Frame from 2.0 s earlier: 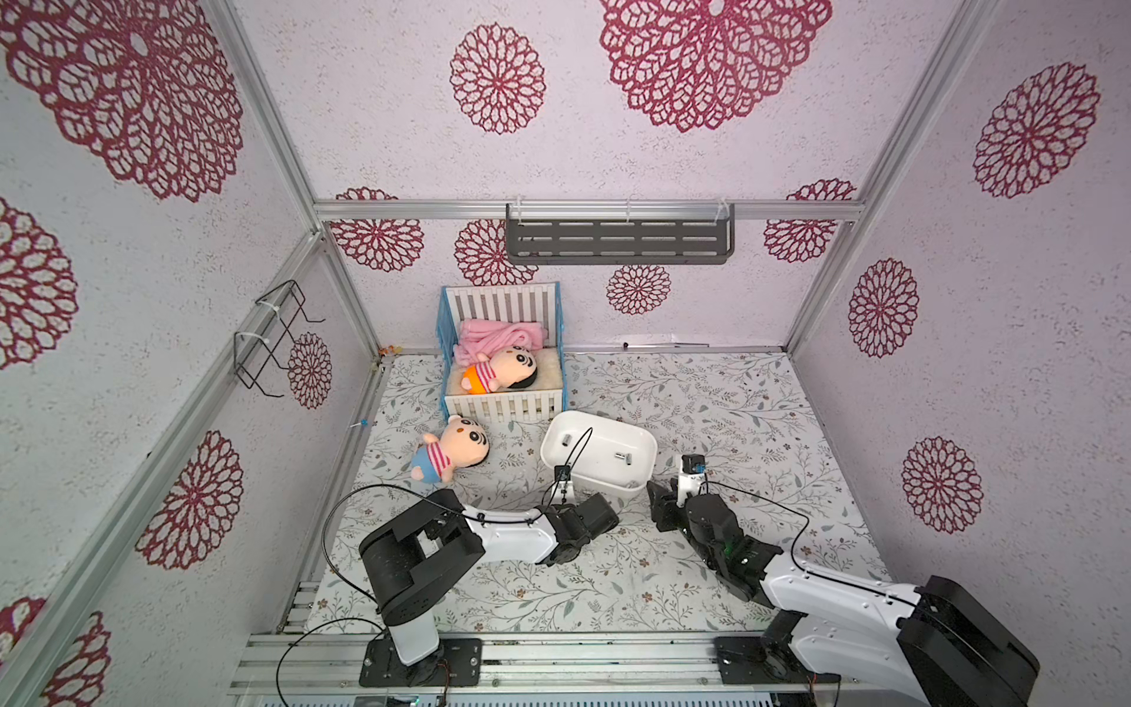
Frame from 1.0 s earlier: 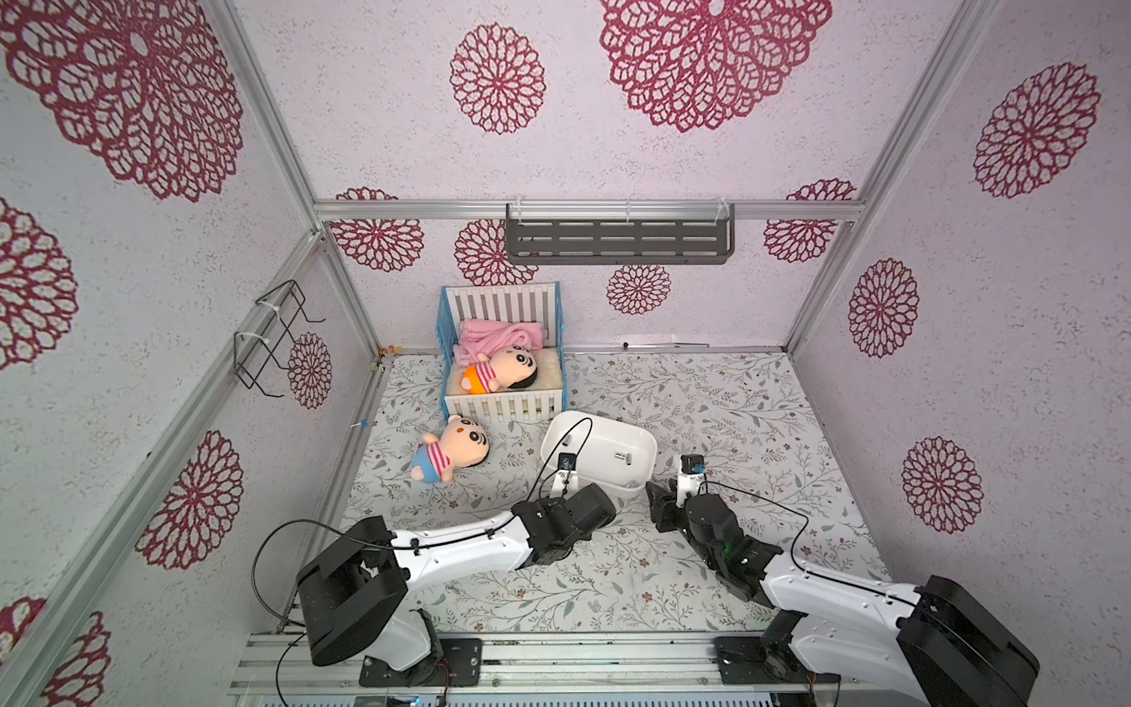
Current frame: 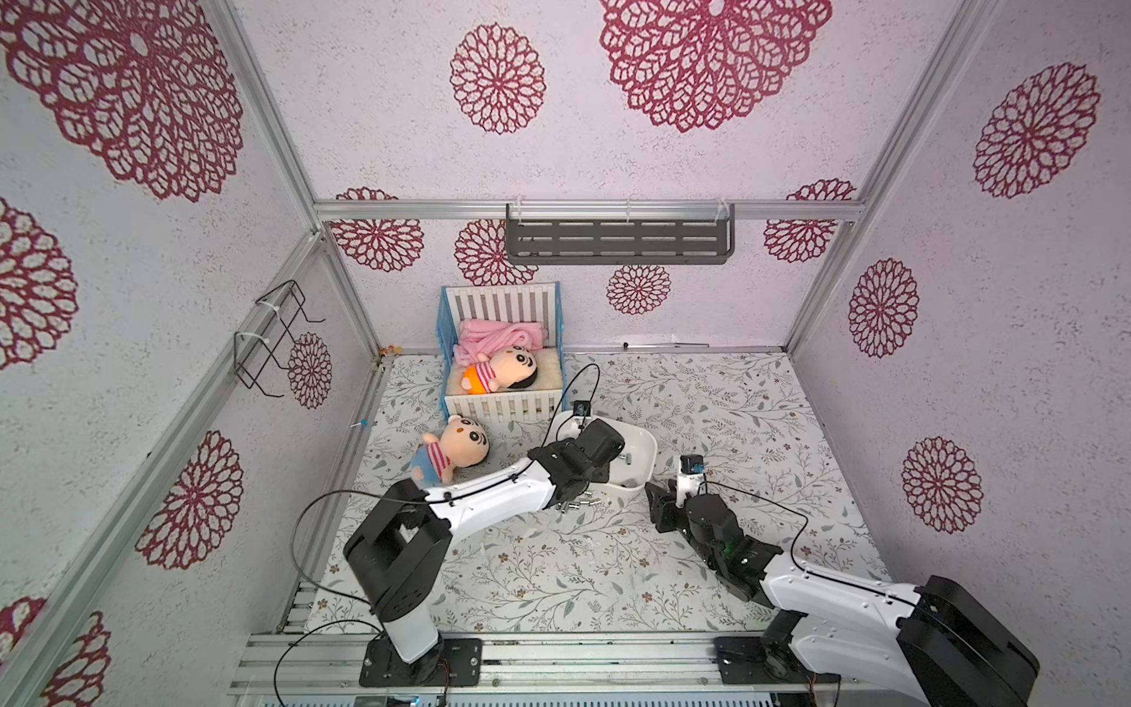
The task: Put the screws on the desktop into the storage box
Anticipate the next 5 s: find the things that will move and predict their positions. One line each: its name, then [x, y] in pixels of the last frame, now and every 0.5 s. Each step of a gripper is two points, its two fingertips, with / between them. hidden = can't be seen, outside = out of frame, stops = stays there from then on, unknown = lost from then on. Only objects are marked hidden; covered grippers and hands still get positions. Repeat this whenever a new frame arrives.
robot's left gripper: [574, 454]/[601, 455] [551, 507]/[571, 510] [551, 521]/[567, 524] [558, 521]/[574, 524] [557, 514]/[573, 516] [553, 512]/[570, 514] [553, 509]/[570, 510] [554, 509]/[570, 510] [557, 511]/[571, 512] [560, 513]/[572, 515] [559, 527]/[569, 529]

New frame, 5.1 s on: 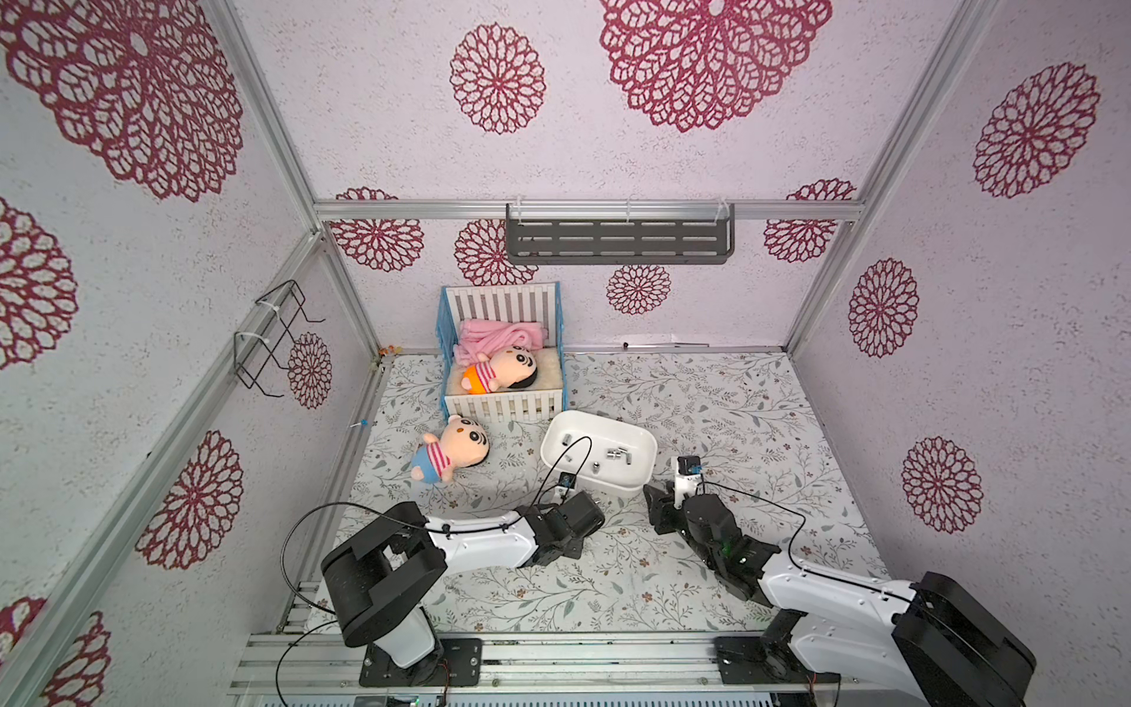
robot's left gripper: [559, 530]/[568, 532] [558, 526]/[567, 528] [588, 472]/[597, 474] [580, 453]/[599, 455] [536, 466]/[581, 474] [514, 500]/[558, 508] [524, 502]/[566, 512] [524, 499]/[566, 510] [511, 496]/[554, 506] [509, 492]/[552, 503] [498, 486]/[542, 494]
robot's right gripper: [644, 488]/[666, 484] [644, 488]/[665, 485] [644, 488]/[665, 485] [643, 489]/[664, 485] [621, 503]/[638, 494] [593, 524]/[609, 512] [589, 526]/[606, 515] [591, 513]/[610, 504] [587, 507]/[603, 499] stops

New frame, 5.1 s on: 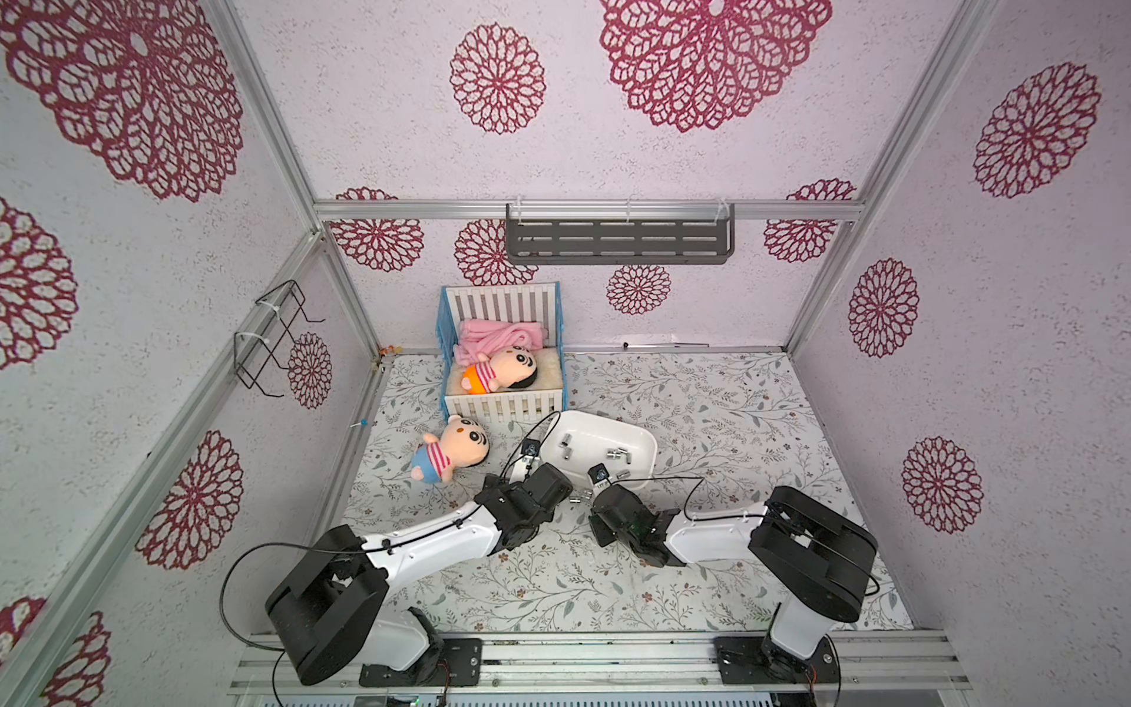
robot's left gripper: [496, 484]/[541, 491] [499, 486]/[544, 493] [506, 491]/[550, 500] [531, 487]/[563, 494] [544, 498]/[564, 503] stops
robot's right gripper: [594, 511]/[604, 506] [596, 481]/[606, 477] [610, 460]/[626, 456] [641, 457]/[656, 455] [655, 454]/[669, 454] [652, 455]/[667, 454] [649, 455]/[663, 454] stops

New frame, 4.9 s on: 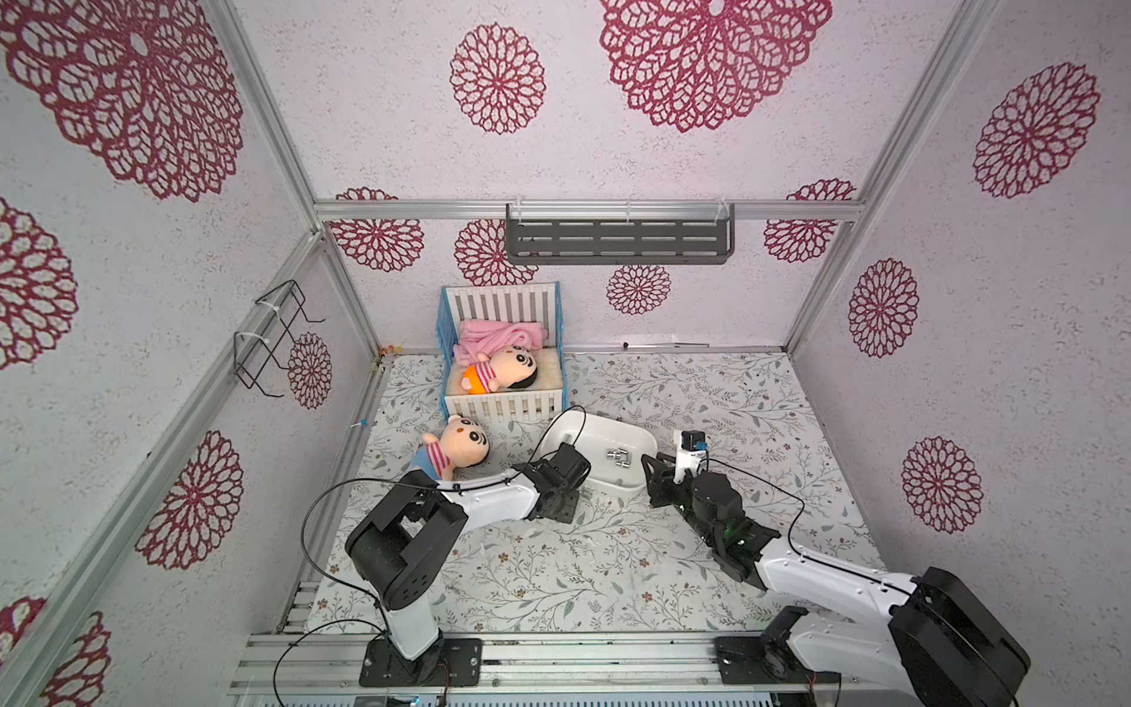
robot's left gripper: [551, 502]/[564, 506] [554, 500]/[565, 503] [555, 500]/[564, 502] [555, 504]/[561, 506] [556, 496]/[561, 498] [591, 444]/[600, 445] [562, 453]/[588, 457] [531, 494]/[561, 501] [534, 494]/[560, 501] [542, 495]/[563, 501] [543, 492]/[562, 498]

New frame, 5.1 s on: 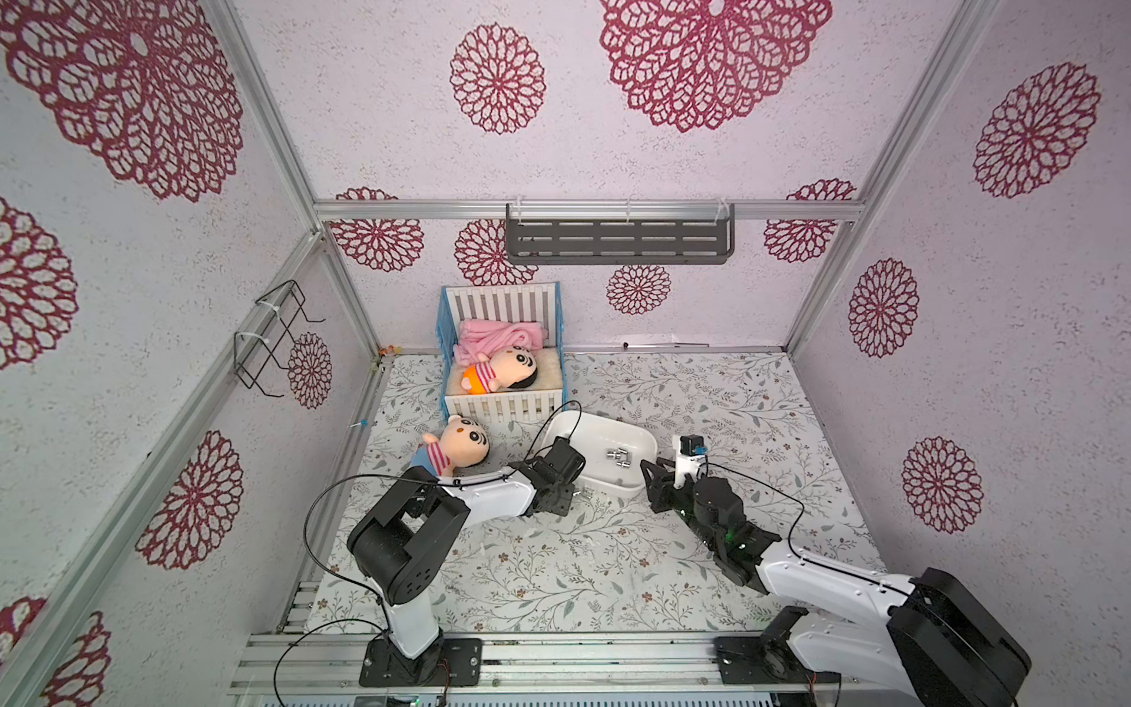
robot's left gripper: [543, 492]/[561, 497] [547, 490]/[565, 495] [550, 488]/[565, 492] [547, 492]/[557, 494] [584, 432]/[595, 435] [576, 436]/[597, 439] [552, 488]/[577, 495] [543, 491]/[566, 497] [511, 486]/[541, 487] stops
robot's right gripper: [642, 463]/[656, 460] [641, 463]/[656, 461] [641, 464]/[656, 461] [641, 464]/[656, 461] [642, 465]/[656, 462] [642, 463]/[657, 461] [642, 462]/[657, 460] [626, 471]/[640, 466] [585, 512]/[595, 502] [576, 516]/[587, 508] [586, 509]/[598, 501]

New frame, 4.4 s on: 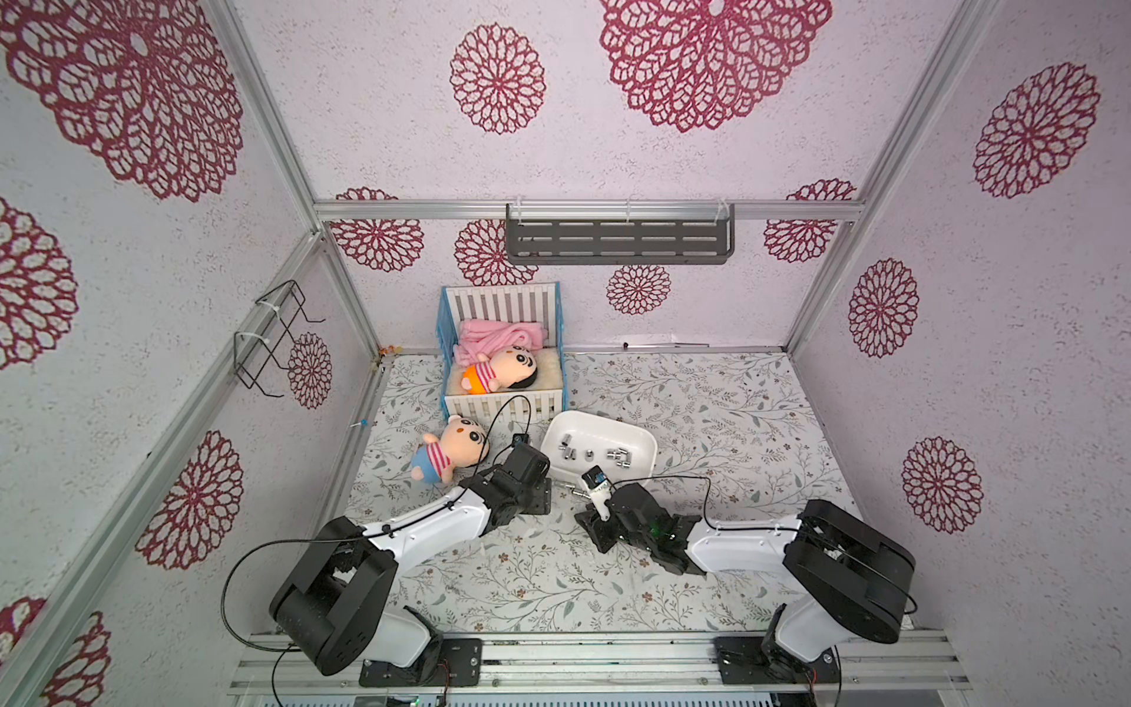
robot's right gripper: [576, 517]/[587, 509] [585, 510]/[596, 503] [586, 502]/[598, 495] [582, 500]/[593, 494] [579, 505]/[588, 499] [579, 505]/[589, 498] [578, 502]/[587, 496] [579, 502]/[584, 498] [590, 500]/[595, 497] [619, 445]/[624, 444] [615, 459]/[629, 457]

